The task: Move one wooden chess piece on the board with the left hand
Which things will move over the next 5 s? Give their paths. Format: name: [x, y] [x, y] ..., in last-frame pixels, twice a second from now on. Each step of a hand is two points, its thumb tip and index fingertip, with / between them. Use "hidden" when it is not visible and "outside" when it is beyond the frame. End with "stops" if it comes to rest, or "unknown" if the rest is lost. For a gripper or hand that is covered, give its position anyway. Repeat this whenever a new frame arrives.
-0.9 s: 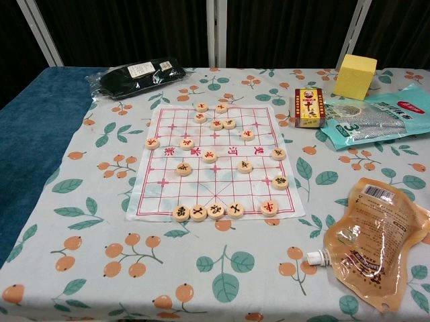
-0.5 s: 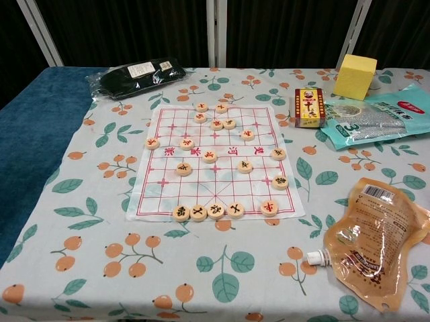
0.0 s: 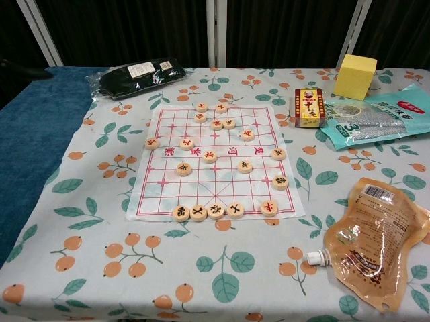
round wooden chess piece with black character: [278, 154] [278, 154] [278, 154] [278, 154] [278, 154] [276, 156] [274, 158] [273, 156] [271, 133] [271, 140] [270, 142]
five-fingered robot hand: [52, 75]/[70, 32] [169, 99]/[199, 55] [252, 131]/[284, 92] [268, 163]/[298, 136] [268, 163]/[293, 142] [266, 162]/[284, 147] [266, 162]/[278, 151] [267, 158]/[276, 149] [266, 136]/[273, 127] [267, 143]/[273, 134] [265, 146]/[271, 136]

